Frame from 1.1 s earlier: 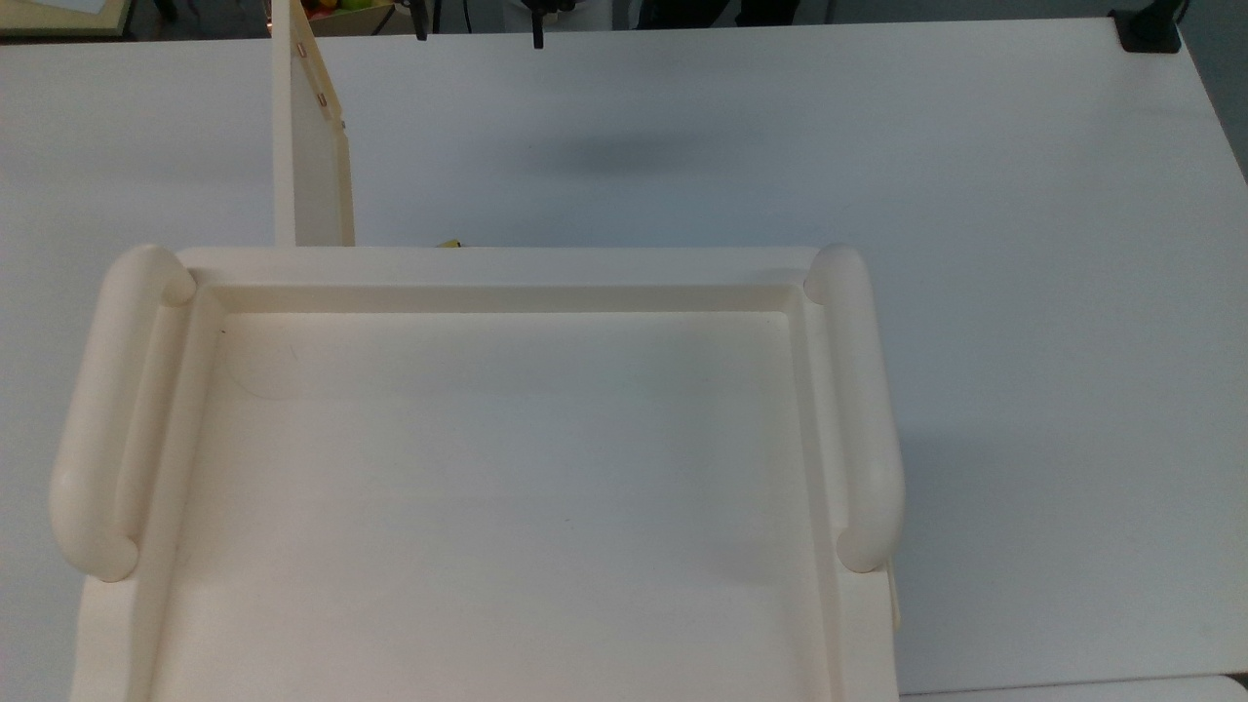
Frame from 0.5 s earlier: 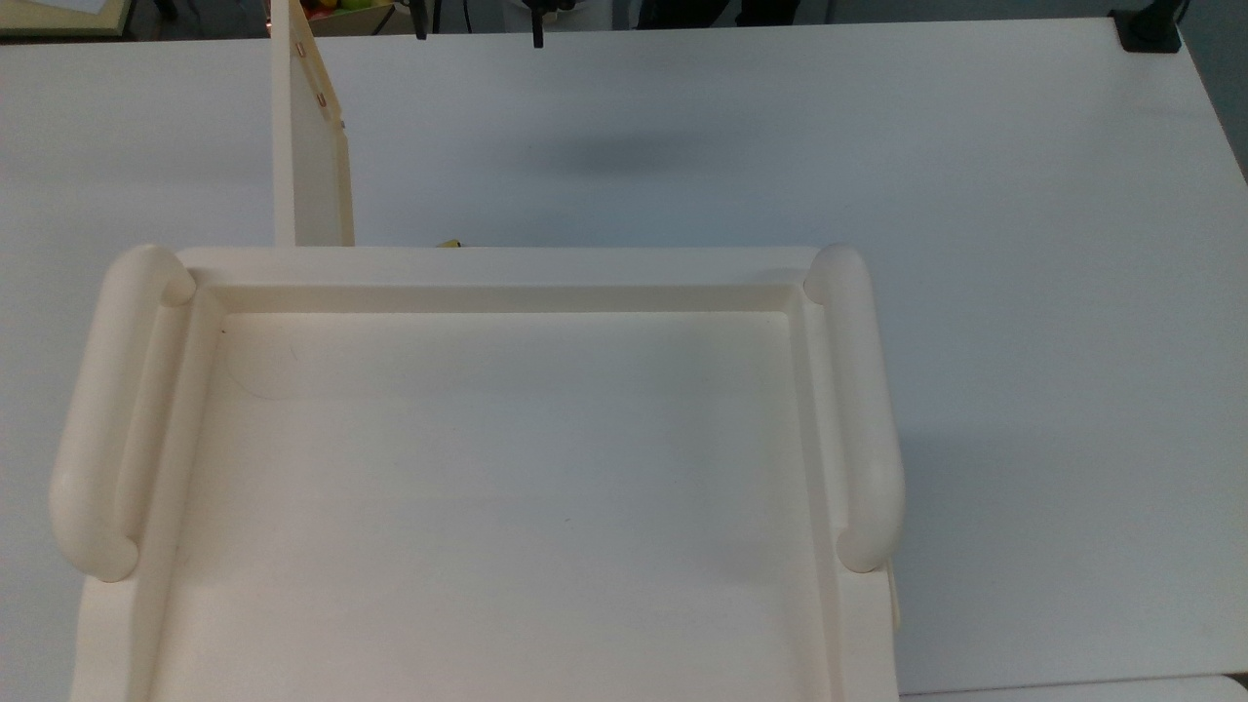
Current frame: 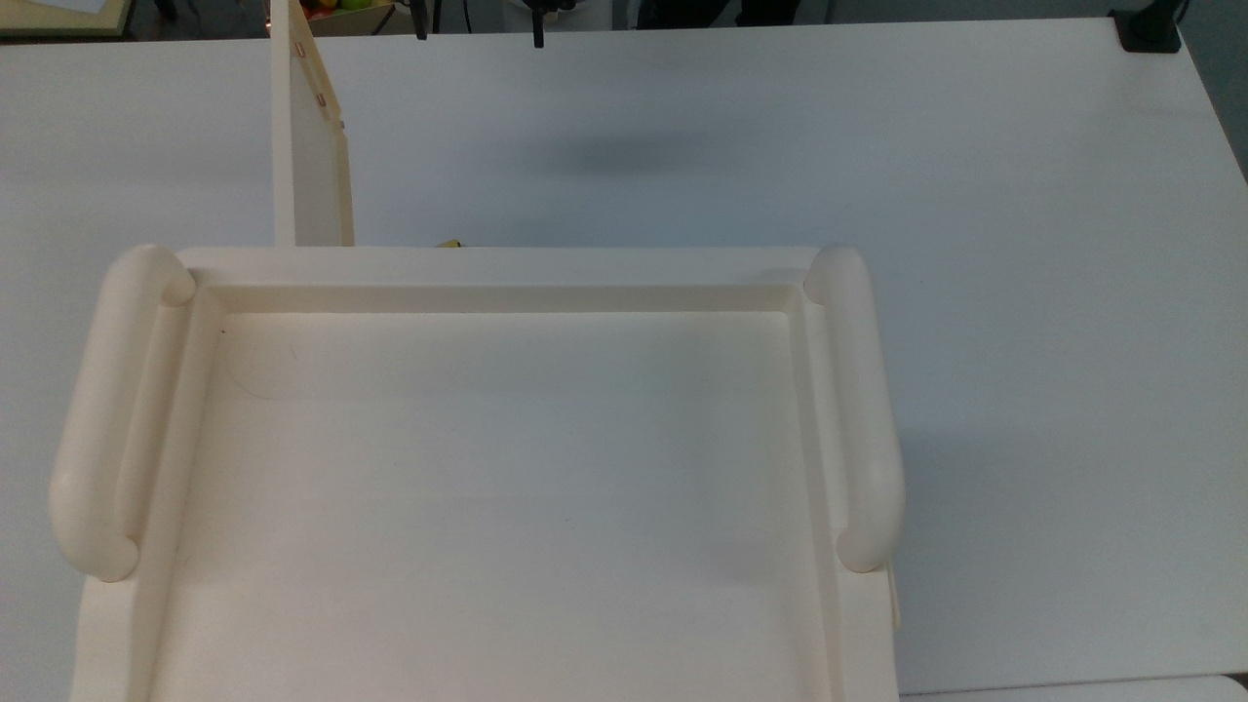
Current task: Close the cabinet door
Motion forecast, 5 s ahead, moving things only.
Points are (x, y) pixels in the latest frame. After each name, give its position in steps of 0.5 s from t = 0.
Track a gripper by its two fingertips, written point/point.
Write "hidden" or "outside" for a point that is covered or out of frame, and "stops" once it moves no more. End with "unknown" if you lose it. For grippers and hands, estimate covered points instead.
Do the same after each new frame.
white cabinet door: (316, 191) (316, 191) (316, 191) (316, 191) (316, 191) (316, 191) (316, 191) (316, 191) (406, 205) (519, 306) hidden
black robot gripper: (421, 37)/(538, 45) (450, 48)/(515, 52) (475, 47)/(484, 47) (468, 33)/(478, 33) outside outside (150, 103)/(160, 99) (193, 140)/(202, 136) (355, 183)/(365, 181) (512, 243)/(524, 241) (537, 304)/(549, 304)

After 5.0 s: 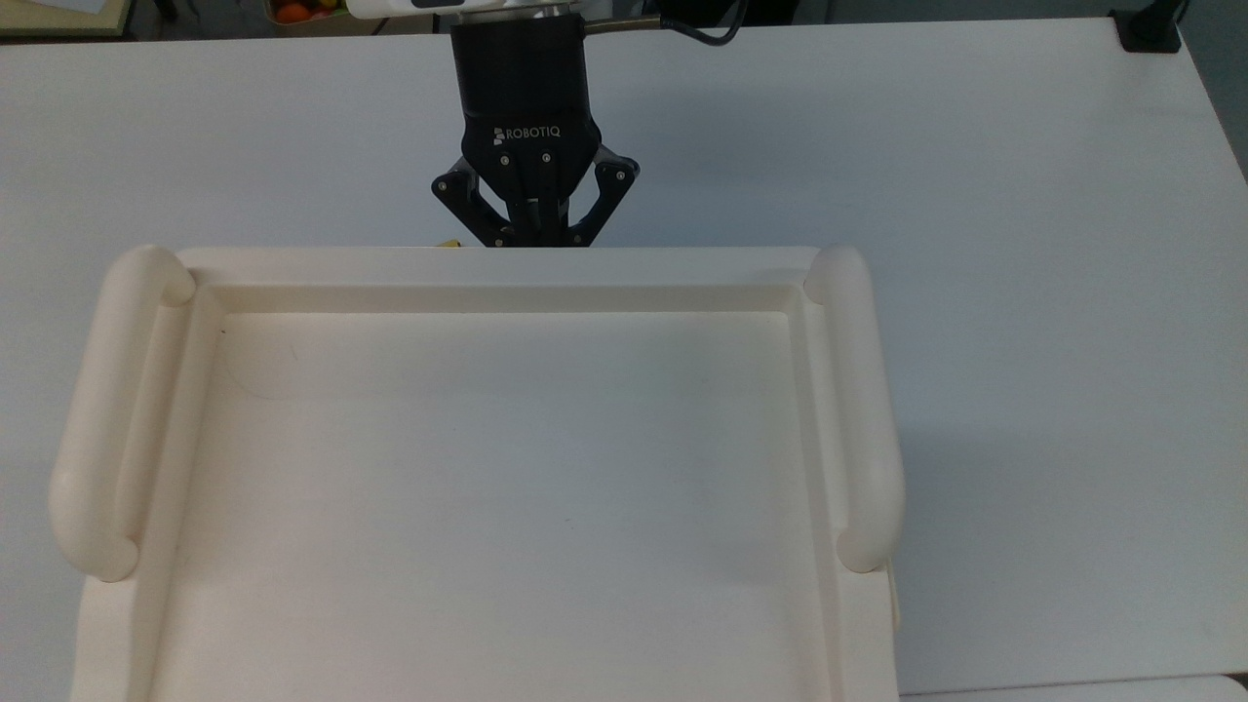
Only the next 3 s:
black robot gripper: (538, 306)/(550, 306) (540, 309)/(552, 309) (539, 310)/(550, 310) (535, 291)/(546, 291) (497, 168)/(507, 168) (462, 65)/(475, 66) (445, 43)/(486, 47)

